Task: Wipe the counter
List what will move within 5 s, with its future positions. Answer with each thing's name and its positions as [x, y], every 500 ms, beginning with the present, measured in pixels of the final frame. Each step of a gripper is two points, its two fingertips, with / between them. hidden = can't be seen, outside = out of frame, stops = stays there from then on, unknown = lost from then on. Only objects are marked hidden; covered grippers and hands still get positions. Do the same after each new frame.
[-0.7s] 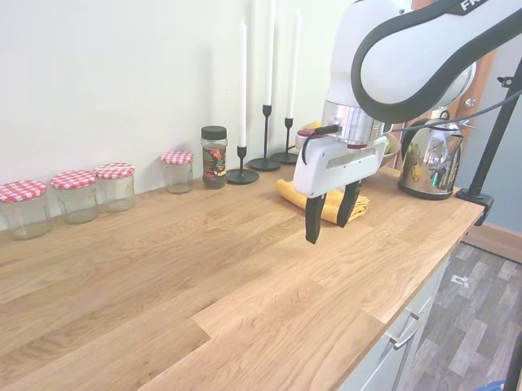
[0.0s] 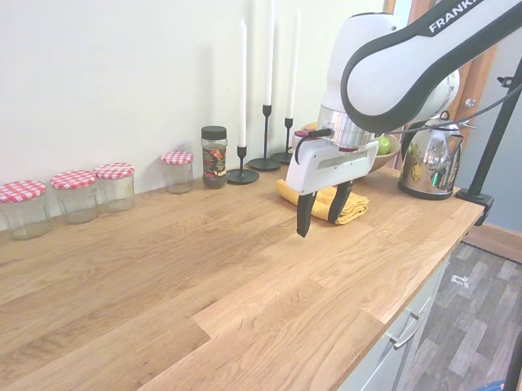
folded yellow towel: [323, 200] [323, 200] [323, 200] [323, 200] [322, 200] [323, 200] [323, 200] [320, 202] [311, 205] [279, 223] [241, 249]
robot gripper: [302, 235]/[332, 222] [295, 196]/[322, 187] [294, 189]/[320, 181] [295, 190]/[320, 183] [293, 197]/[318, 191] [297, 197]/[317, 190] [302, 196]/[316, 190] [301, 197]/[311, 190] [292, 202]/[302, 194] [258, 219]/[269, 210] [216, 245]/[228, 234]

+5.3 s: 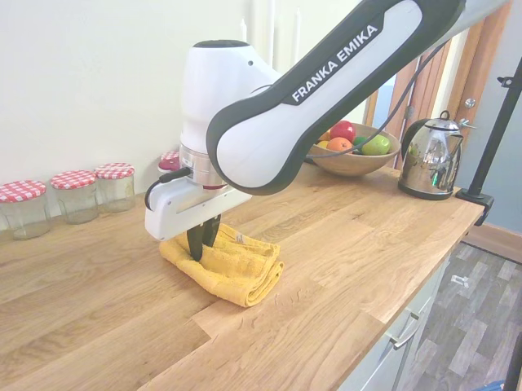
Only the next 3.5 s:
folded yellow towel: [223, 263] [219, 267] [252, 239] [286, 219] [319, 205] stops
robot gripper: [197, 260]/[209, 247] [193, 264]/[205, 251] [228, 235]/[241, 225] [266, 215]/[277, 205] [300, 201]/[311, 192] [305, 199]/[316, 190] [303, 197]/[316, 191] [300, 195]/[317, 191]

